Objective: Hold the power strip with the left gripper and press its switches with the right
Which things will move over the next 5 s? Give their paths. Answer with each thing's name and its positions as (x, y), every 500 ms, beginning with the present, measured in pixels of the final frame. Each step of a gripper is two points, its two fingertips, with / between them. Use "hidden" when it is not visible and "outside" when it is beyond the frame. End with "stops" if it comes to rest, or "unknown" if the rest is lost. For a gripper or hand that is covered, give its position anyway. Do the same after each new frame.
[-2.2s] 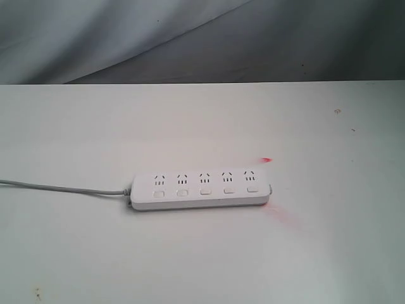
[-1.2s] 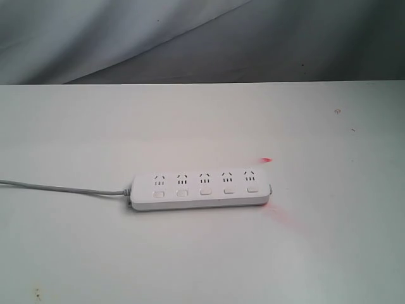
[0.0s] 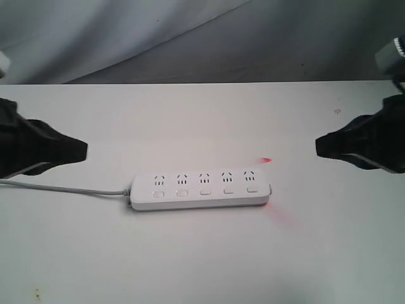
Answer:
robot's left gripper: (109, 160)/(109, 160) (155, 167)/(155, 167) (160, 180)/(160, 180) (169, 193)/(169, 193) (166, 197)/(166, 197) stops
robot's right gripper: (318, 149)/(318, 149) (271, 156)/(271, 156) (262, 165)/(262, 165) (258, 173)/(258, 173) (258, 184)/(258, 184) (251, 188)/(251, 188) (255, 189)/(255, 189) (244, 194)/(244, 194) (244, 195)/(244, 195) (249, 189)/(249, 189) (249, 189)/(249, 189)

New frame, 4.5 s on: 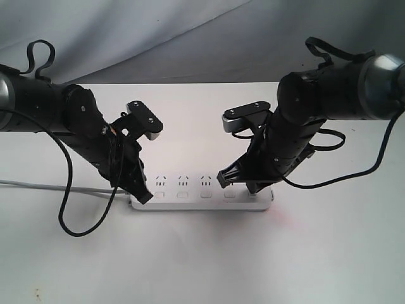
robot's right gripper: (249, 189)/(249, 189) (249, 189)/(249, 189) (250, 189)/(250, 189) (251, 195)/(251, 195) (251, 195)/(251, 195) (254, 200)/(254, 200) (240, 188)/(240, 188) (231, 194)/(231, 194) (226, 197)/(226, 197) (218, 202)/(218, 202) (215, 188)/(215, 188)

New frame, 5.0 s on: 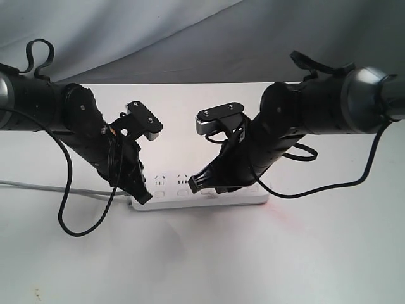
robot's right gripper: (215, 188)/(215, 188) (221, 184)/(221, 184) (224, 185)/(224, 185) (225, 185)/(225, 185) (223, 187)/(223, 187) (234, 186)/(234, 186) (228, 185)/(228, 185) (228, 186)/(228, 186) (227, 190)/(227, 190) (225, 182)/(225, 182) (211, 182)/(211, 182)

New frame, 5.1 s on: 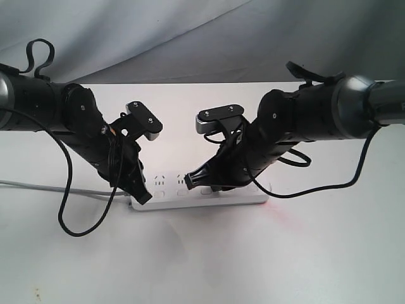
robot's left gripper: (166, 198)/(166, 198) (166, 198)/(166, 198) (166, 198)/(166, 198) (166, 198)/(166, 198) (166, 198)/(166, 198) (166, 198)/(166, 198) (167, 198)/(167, 198) (161, 178)/(161, 178) (112, 175)/(112, 175) (25, 192)/(25, 192) (1, 222)/(1, 222)
robot's right gripper: (211, 186)/(211, 186) (204, 189)/(204, 189) (200, 187)/(200, 187) (208, 191)/(208, 191) (209, 193)/(209, 193) (208, 193)/(208, 193) (229, 178)/(229, 178) (276, 188)/(276, 188) (379, 250)/(379, 250) outside outside

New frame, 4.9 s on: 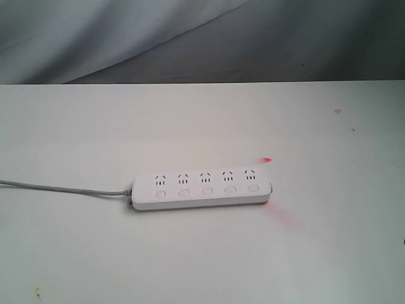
robot's left gripper: outside (9, 233)/(9, 233) (9, 233)/(9, 233) outside outside stops

